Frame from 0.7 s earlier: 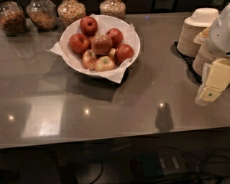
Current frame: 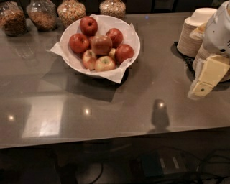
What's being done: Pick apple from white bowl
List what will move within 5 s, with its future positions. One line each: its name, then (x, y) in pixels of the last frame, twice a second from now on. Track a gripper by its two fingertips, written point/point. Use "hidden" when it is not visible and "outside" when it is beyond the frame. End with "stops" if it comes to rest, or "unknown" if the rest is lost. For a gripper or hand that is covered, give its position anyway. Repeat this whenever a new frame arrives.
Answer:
robot gripper with yellow fingers: (192, 97)/(191, 36) (172, 87)/(178, 30) (149, 74)/(164, 23) (133, 65)/(150, 19) (123, 60)/(141, 17) (116, 58)/(133, 15) (109, 55)/(126, 13) (103, 57)/(121, 15) (98, 55)/(112, 22) (94, 52)/(104, 29) (93, 54)/(103, 30)

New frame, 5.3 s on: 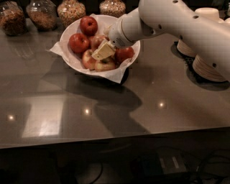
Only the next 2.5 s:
large red-yellow apple: (101, 45) (101, 45) (101, 45) (99, 43) (96, 40) (94, 33)
robot gripper with yellow fingers: (93, 56)/(105, 32) (94, 55)/(103, 34) (94, 55)/(103, 36) (92, 54)/(101, 34) (89, 52)/(98, 30) (89, 45)/(96, 22)

